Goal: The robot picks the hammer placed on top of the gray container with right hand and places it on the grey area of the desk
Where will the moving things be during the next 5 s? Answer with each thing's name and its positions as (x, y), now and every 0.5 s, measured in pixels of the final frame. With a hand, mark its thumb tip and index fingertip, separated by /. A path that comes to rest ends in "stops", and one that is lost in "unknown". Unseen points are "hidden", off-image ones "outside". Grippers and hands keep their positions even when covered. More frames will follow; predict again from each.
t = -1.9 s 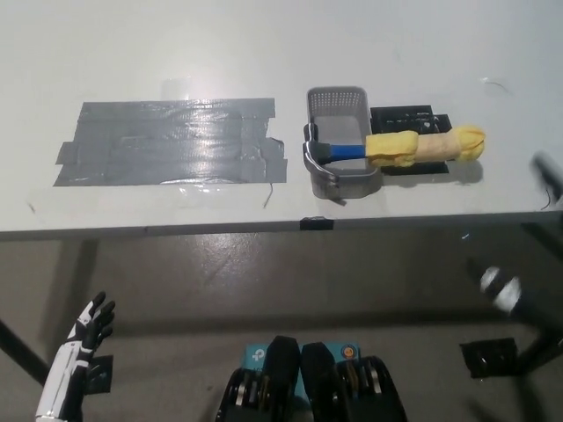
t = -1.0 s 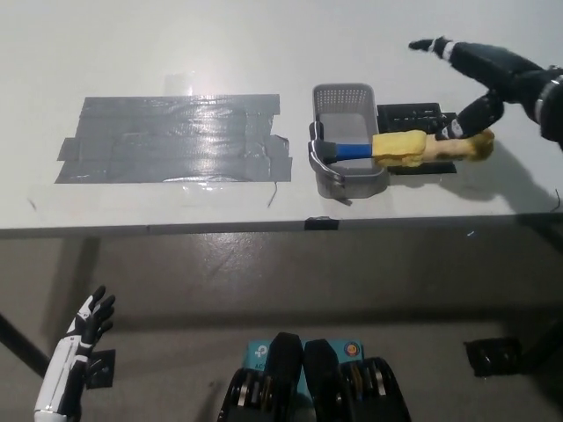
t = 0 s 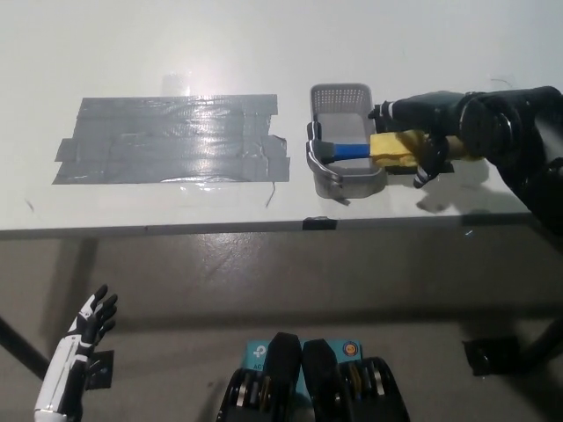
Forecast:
left robot hand: (114, 308)/(106, 286) (114, 311)/(104, 289) (112, 314)/(102, 292) (111, 316)/(101, 294) (111, 316)/(100, 295) (110, 318)/(100, 296) (110, 319)/(100, 297) (110, 318)/(100, 296) (109, 316)/(99, 294) (109, 312)/(100, 290) (110, 310)/(100, 288)
right robot hand: (416, 186)/(369, 116) (418, 166)/(368, 95) (413, 177)/(368, 106) (413, 177)/(373, 107) (419, 155)/(382, 78) (422, 163)/(386, 90) (435, 189)/(408, 123) (430, 164)/(401, 105) (421, 174)/(393, 110) (416, 188)/(391, 121) (408, 188)/(384, 124)

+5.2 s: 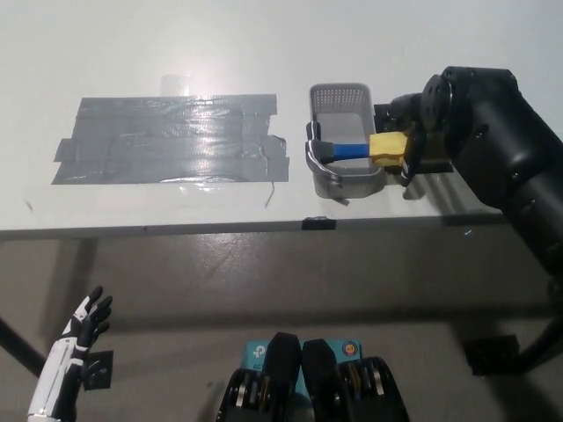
hammer with yellow wrapped handle: (397, 149) (397, 151) (408, 98) (416, 25) (367, 2) (245, 25) (175, 80) (176, 124) (199, 160) stops
left robot hand: (110, 309)/(100, 287) (111, 310)/(102, 288) (111, 303)/(102, 281) (110, 294)/(102, 272) (112, 293)/(104, 272) (122, 292)/(115, 270) (135, 294)/(131, 267) (138, 299)/(140, 263) (145, 297)/(148, 262) (153, 276)/(157, 241) (157, 271)/(157, 249)
right robot hand: (404, 185)/(380, 123) (406, 185)/(393, 141) (412, 129)/(413, 84) (414, 49)/(424, 8) (361, 9)/(374, 0) (250, 58)/(260, 10) (185, 108)/(176, 51) (181, 146)/(164, 76) (194, 149)/(179, 63) outside (311, 39)/(340, 0)

